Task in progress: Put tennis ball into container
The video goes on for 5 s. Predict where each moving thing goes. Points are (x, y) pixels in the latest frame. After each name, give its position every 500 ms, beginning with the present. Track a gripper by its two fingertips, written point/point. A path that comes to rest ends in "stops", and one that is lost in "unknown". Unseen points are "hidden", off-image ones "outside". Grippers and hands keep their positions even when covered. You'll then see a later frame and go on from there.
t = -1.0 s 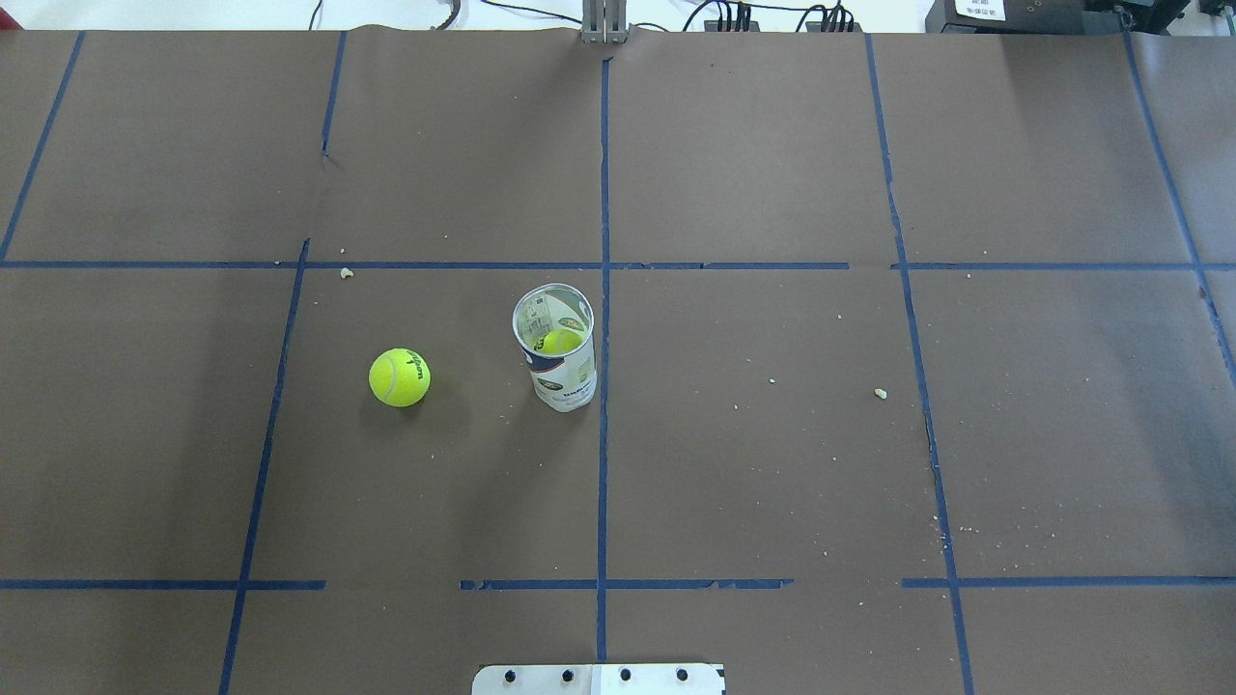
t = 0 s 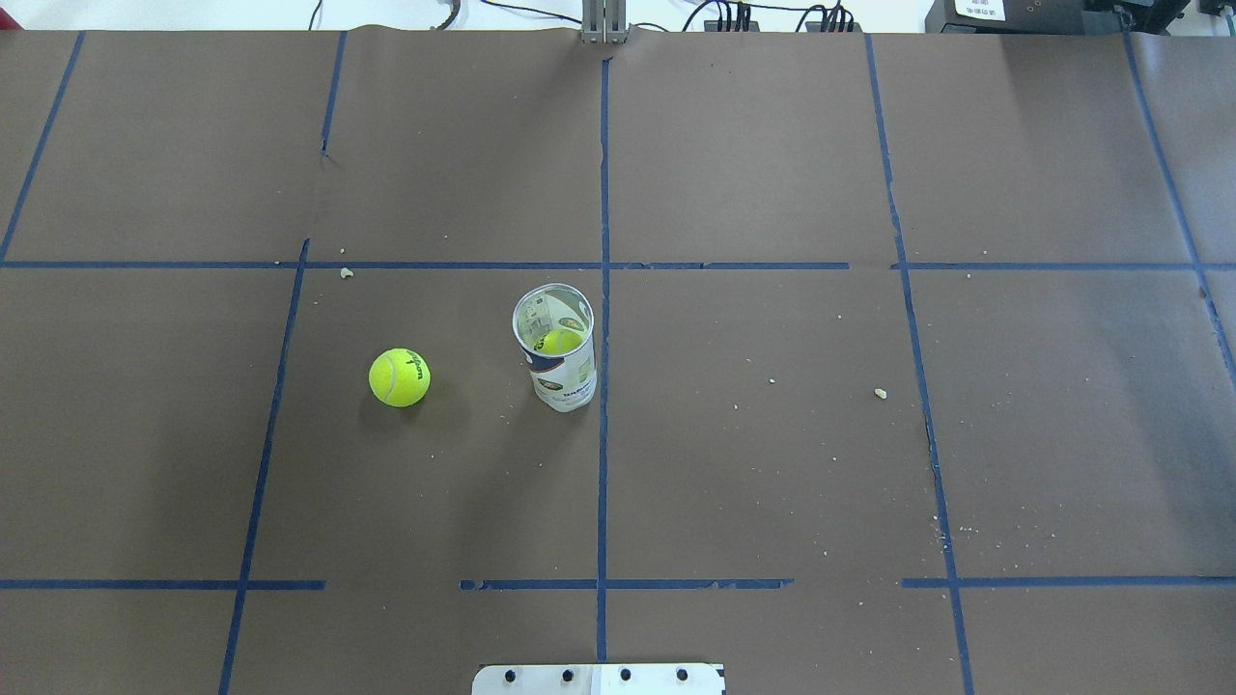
yellow tennis ball: (400, 376) (400, 376) (400, 376) (400, 376) (400, 376) (400, 376) (400, 376) (379, 358) (321, 268) (401, 226) (519, 265)
robot's left gripper: outside (1, 198)/(99, 194) (214, 263)/(303, 260) (310, 331)/(387, 328) (346, 374)/(420, 369) (355, 379)/(426, 374) (359, 379)/(427, 374) (358, 367)/(407, 363) (288, 272)/(348, 266) (362, 235)/(429, 220) (489, 275)/(551, 257)

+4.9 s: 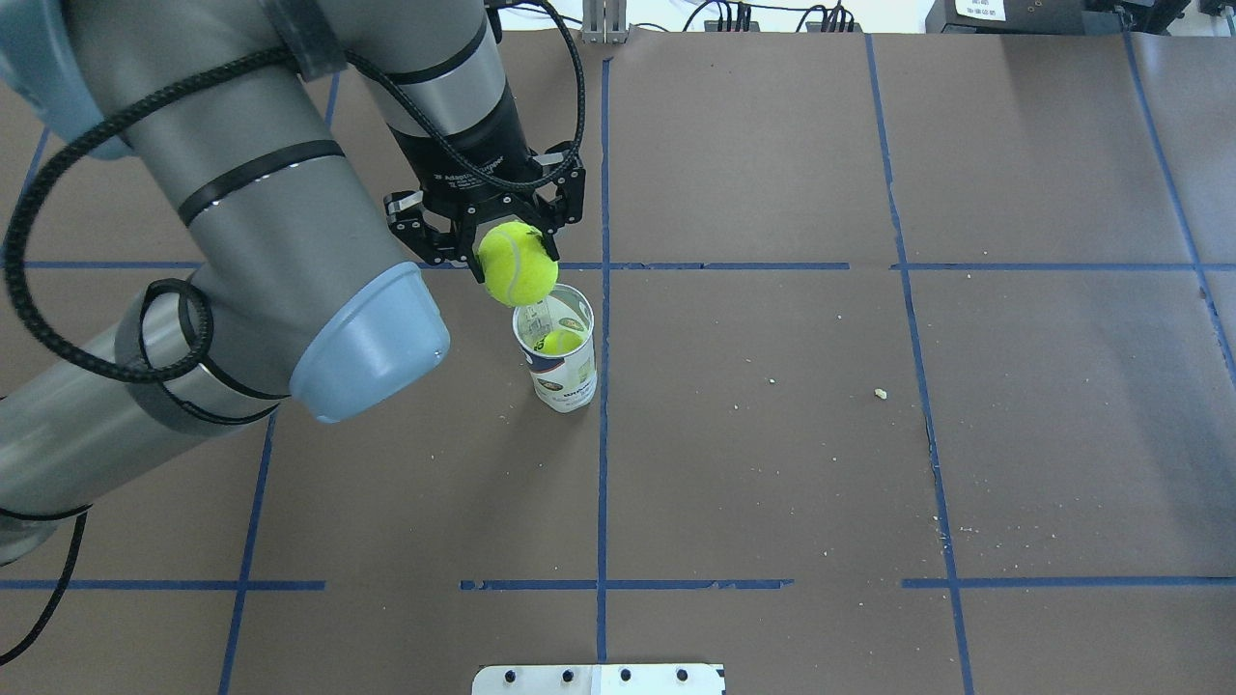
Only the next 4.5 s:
yellow tennis ball: (516, 263) (539, 282) (548, 312) (553, 327) stops
robot's left gripper: (480, 272)/(543, 254) (510, 293)/(569, 276) (511, 310)/(572, 294) (476, 315)/(572, 290) (363, 204)/(464, 179) (108, 127)/(208, 135) outside outside outside outside

